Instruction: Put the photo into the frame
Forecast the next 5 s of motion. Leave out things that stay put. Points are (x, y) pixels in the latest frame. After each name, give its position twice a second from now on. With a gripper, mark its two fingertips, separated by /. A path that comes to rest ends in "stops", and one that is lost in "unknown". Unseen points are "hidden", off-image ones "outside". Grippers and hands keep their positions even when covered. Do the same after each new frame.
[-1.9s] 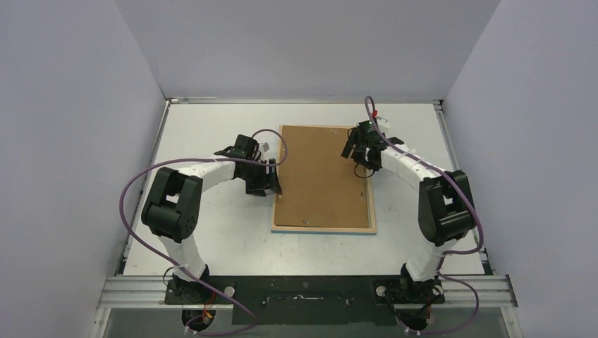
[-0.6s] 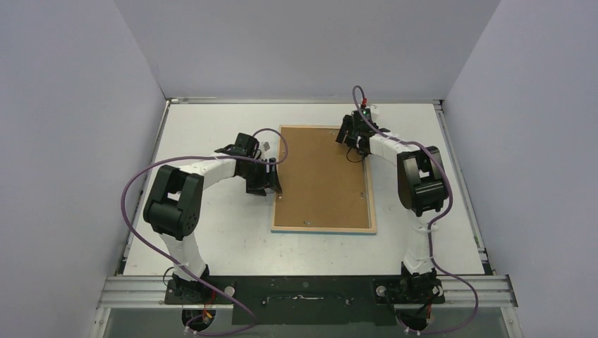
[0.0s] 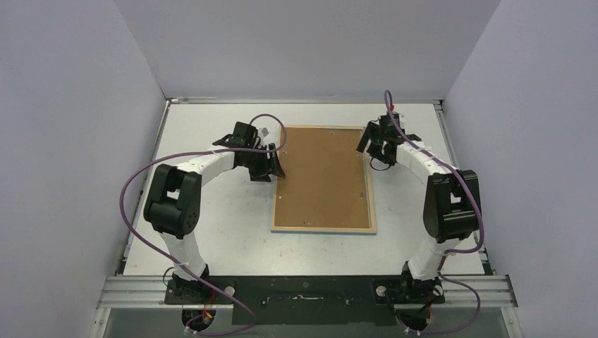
robot's left gripper: (271, 179)/(284, 175) (278, 175)/(287, 171) (284, 175)/(293, 172) (280, 163)/(291, 159) (270, 178)/(283, 174) stops
robot's right gripper: (360, 150)/(380, 159) (365, 171)/(381, 179) (360, 168)/(375, 176) (361, 171)/(378, 180) (349, 162)/(362, 167) (343, 185)/(358, 188) (350, 189)/(365, 192) (351, 191)/(366, 194) (351, 190)/(365, 194) (354, 191)/(366, 195) (343, 184)/(358, 189)

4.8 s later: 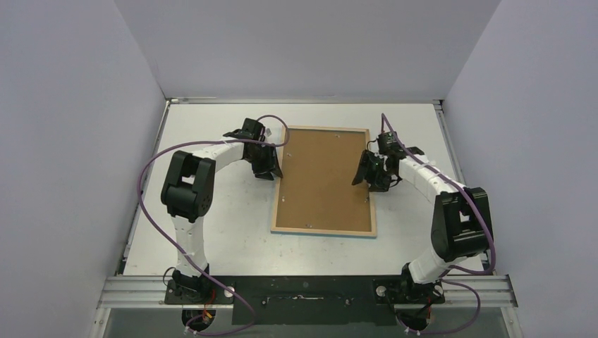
wooden picture frame with brown backing board: (324, 182) (324, 182) (324, 182) (326, 183) (326, 183) (326, 183) (326, 183) (333, 192) stops
robot's left gripper: (273, 178)/(282, 176) (276, 181)/(284, 178) (277, 181)/(281, 179) (278, 182)/(282, 179) (279, 182)/(282, 180) (279, 182)/(282, 180) (278, 182)/(282, 180) (284, 194)/(287, 191) (282, 191)/(290, 185) (284, 185)/(288, 183) (284, 185)/(288, 183)
robot's right gripper: (353, 184)/(368, 190) (305, 187)/(317, 190) (277, 189)/(289, 192) (273, 197)/(284, 198) (271, 197)/(282, 199) (269, 198)/(282, 199) (268, 198)/(282, 198) (299, 161)/(312, 164) (293, 164)/(305, 169) (285, 162)/(296, 165) (284, 164)/(293, 166)

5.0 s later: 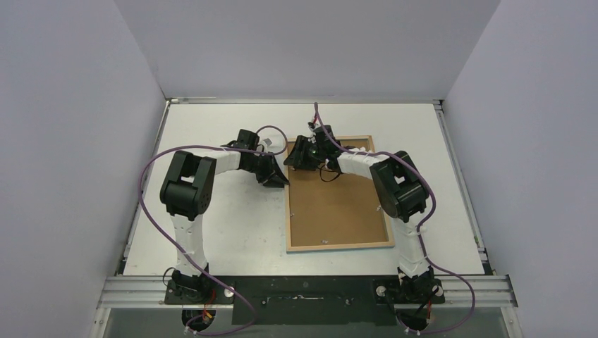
robot's left gripper: (284, 185)/(288, 183) (284, 185)/(288, 183) (284, 186)/(288, 183) (284, 185)/(287, 183) (282, 182)/(285, 180) (282, 181)/(284, 179) (272, 141)/(281, 135) (283, 133)/(293, 129) (289, 132)/(297, 129) stops
robot's right gripper: (284, 164)/(293, 166) (284, 164)/(294, 168) (280, 167)/(289, 172) (279, 166)/(289, 170) (276, 163)/(286, 167) (285, 160)/(296, 165) (316, 129)/(331, 137) (324, 138)/(337, 146) (326, 133)/(337, 140) (329, 132)/(341, 137) (326, 131)/(340, 136)

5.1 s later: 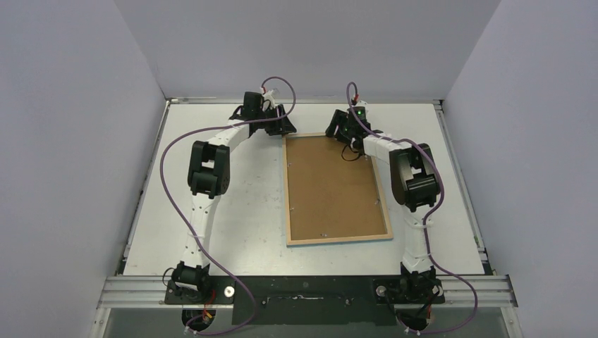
wooden picture frame with brown backing board: (333, 189) (334, 190) (334, 190) (336, 186) (336, 184) (336, 184) (336, 184) (324, 193) (315, 199) (306, 205) (304, 205)
robot's left gripper: (289, 132)/(296, 130) (287, 134)/(293, 132) (287, 134)/(293, 132) (286, 134)/(292, 132) (286, 133)/(293, 131) (284, 134)/(291, 131) (272, 143)/(285, 138) (274, 153)/(284, 148) (268, 157)/(278, 153) (266, 160)/(273, 159) (267, 160)/(271, 160)
robot's right gripper: (327, 131)/(342, 137) (327, 136)/(341, 142) (326, 134)/(338, 139) (324, 131)/(335, 135) (326, 128)/(339, 134) (349, 127)/(365, 133) (365, 143)/(380, 151) (353, 159)/(367, 167) (350, 173)/(369, 180) (330, 158)/(339, 163) (323, 151)/(328, 155)

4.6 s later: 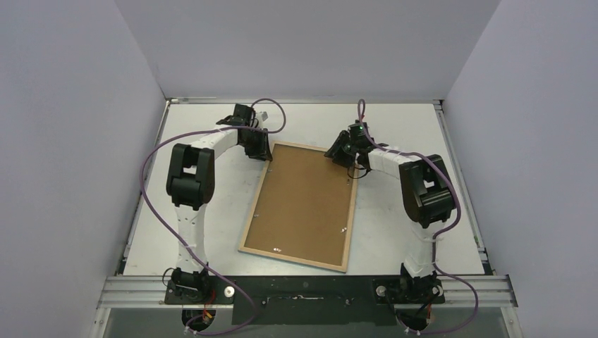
robot's left gripper: (267, 160)/(271, 159) (267, 160)/(271, 160) (265, 158)/(269, 158) (265, 158)/(270, 158) (265, 158)/(270, 158) (266, 159)/(271, 159) (266, 160)/(271, 159) (266, 160)/(272, 159) (266, 159)/(273, 158) (259, 164)/(275, 161) (251, 185)/(265, 183)
robot's right gripper: (326, 155)/(333, 160) (323, 151)/(328, 154) (320, 148)/(324, 150) (330, 136)/(345, 142) (346, 170)/(367, 175) (346, 179)/(362, 183) (347, 177)/(361, 180) (351, 175)/(357, 177) (350, 174)/(359, 177) (347, 188)/(367, 194) (343, 220)/(360, 223)

